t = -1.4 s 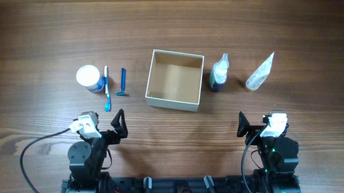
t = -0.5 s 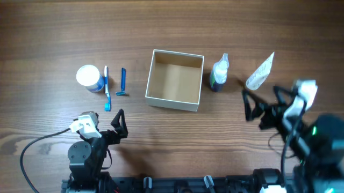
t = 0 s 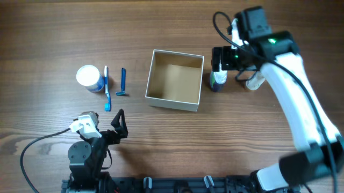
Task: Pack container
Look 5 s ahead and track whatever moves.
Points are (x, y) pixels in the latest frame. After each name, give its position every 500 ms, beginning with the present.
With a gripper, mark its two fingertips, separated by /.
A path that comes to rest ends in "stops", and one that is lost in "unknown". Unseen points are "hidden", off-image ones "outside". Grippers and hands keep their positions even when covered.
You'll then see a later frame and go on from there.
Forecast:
clear pump bottle with dark blue liquid: (219, 74) (209, 69) (200, 63) (195, 63) stops
white squeeze tube: (260, 73) hidden hidden (260, 73) (260, 73) (260, 73) (233, 75) (206, 76) (189, 77) stops
robot's left gripper: (96, 114)/(121, 111) (96, 114)/(121, 111) (96, 114)/(121, 111) (96, 114)/(121, 111) (96, 114)/(121, 111) (96, 114)/(121, 111) (96, 114)/(121, 111) (96, 114)/(121, 111) (96, 114)/(121, 111) (93, 114)/(118, 110) (80, 103)/(109, 96)
robot's right gripper: (214, 65)/(243, 64) (214, 76)/(227, 76) (222, 66)/(234, 65) (186, 70)/(196, 67) (213, 55)/(245, 54) (254, 64)/(274, 69) (266, 62)/(266, 63) (202, 69)/(202, 68) (190, 76)/(220, 73) (270, 80)/(306, 89) (269, 80)/(306, 89)

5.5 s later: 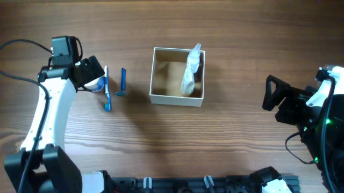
blue jar with white lid: (90, 78) (90, 78) (128, 63) (156, 58) (173, 64) stops
blue and white toothbrush: (107, 89) (107, 89) hidden hidden (107, 89) (107, 89) (105, 90) (164, 62) (157, 75) stops
blue disposable razor: (123, 83) (123, 83) hidden hidden hidden (123, 83) (123, 83) hidden hidden (123, 83) (129, 81)
robot's left gripper: (70, 81)/(96, 69) (81, 85)/(103, 76) (82, 71)/(104, 64) (161, 65)/(182, 70) (152, 62)/(178, 68) (96, 87)/(112, 83) (105, 93)/(106, 93) (164, 58)/(164, 58) (147, 66)/(164, 69) (115, 84)/(127, 82) (121, 87)/(121, 87)

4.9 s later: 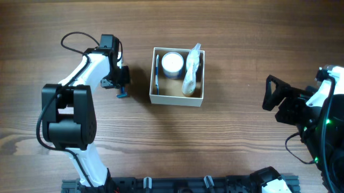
blue disposable razor: (122, 84) (159, 66) (161, 85) stops
robot's left gripper: (122, 84)/(122, 84) (161, 64)/(162, 64) (118, 67)/(135, 66) (81, 81)/(111, 73) (81, 81)/(111, 74) (80, 81)/(111, 73) (80, 81)/(111, 73) (80, 81)/(111, 73) (65, 67)/(100, 57) (85, 111)/(111, 105) (87, 113)/(113, 107)
robot's right gripper: (270, 80)/(306, 89) (270, 80)/(306, 89) (270, 80)/(306, 89) (270, 80)/(306, 89) (299, 110)/(335, 122) (245, 114)/(275, 116) (237, 113)/(264, 114) stops

